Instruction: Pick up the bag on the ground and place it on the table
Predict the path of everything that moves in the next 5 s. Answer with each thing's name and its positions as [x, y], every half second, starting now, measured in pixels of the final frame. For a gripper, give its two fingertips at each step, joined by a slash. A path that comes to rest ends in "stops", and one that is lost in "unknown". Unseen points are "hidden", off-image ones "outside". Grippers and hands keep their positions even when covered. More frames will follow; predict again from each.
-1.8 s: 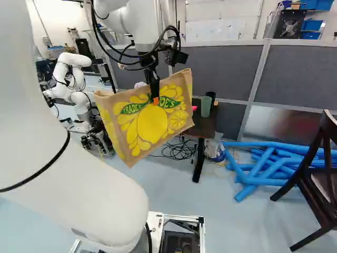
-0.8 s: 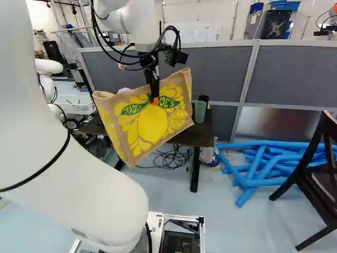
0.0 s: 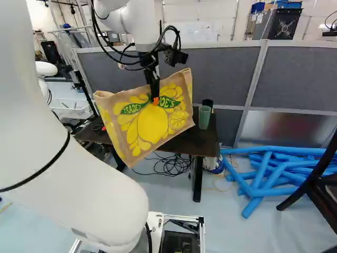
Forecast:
Trader Joe's lemon tote bag: [146, 116] [146, 116] [145, 116] [147, 115] [150, 113] [152, 111] [152, 110] [151, 110] [152, 112] [153, 115] [154, 118]
black gripper with orange fingertips: [156, 104]/[156, 102] [156, 104]/[156, 102] [156, 104]/[156, 102] [155, 104]/[156, 102] [155, 104]/[156, 102] [155, 104]/[155, 101] [154, 103]/[155, 100] [153, 104]/[153, 101] [153, 106]/[153, 104] [153, 109]/[154, 107] [153, 112]/[153, 110]

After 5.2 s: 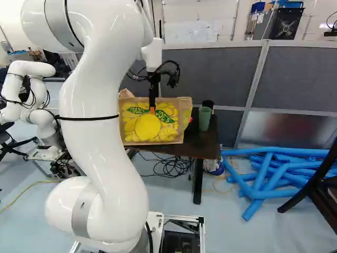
Trader Joe's lemon tote bag: [154, 119] [154, 119] [154, 119] [154, 119] [154, 119] [154, 119] [154, 119] [154, 118] [156, 114] [157, 110] [159, 106]
black gripper with orange fingertips: [153, 113]/[153, 111] [151, 112]/[156, 104] [150, 109]/[155, 99] [148, 104]/[155, 94] [148, 97]/[154, 87] [148, 94]/[154, 84] stops

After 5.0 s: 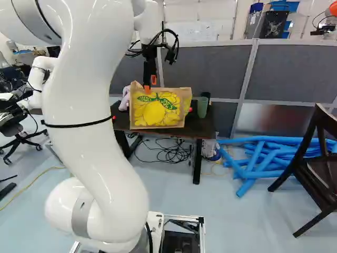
Trader Joe's lemon tote bag: [159, 106] [161, 102] [163, 100] stops
black gripper with orange fingertips: [148, 94]/[154, 84] [148, 94]/[154, 84] [148, 94]/[154, 84] [148, 94]/[154, 84] [148, 94]/[154, 85] [151, 98]/[156, 91] [155, 102]/[158, 97] [158, 106]/[159, 104] [163, 111]/[165, 108] [167, 114]/[168, 112] [170, 116]/[170, 114]

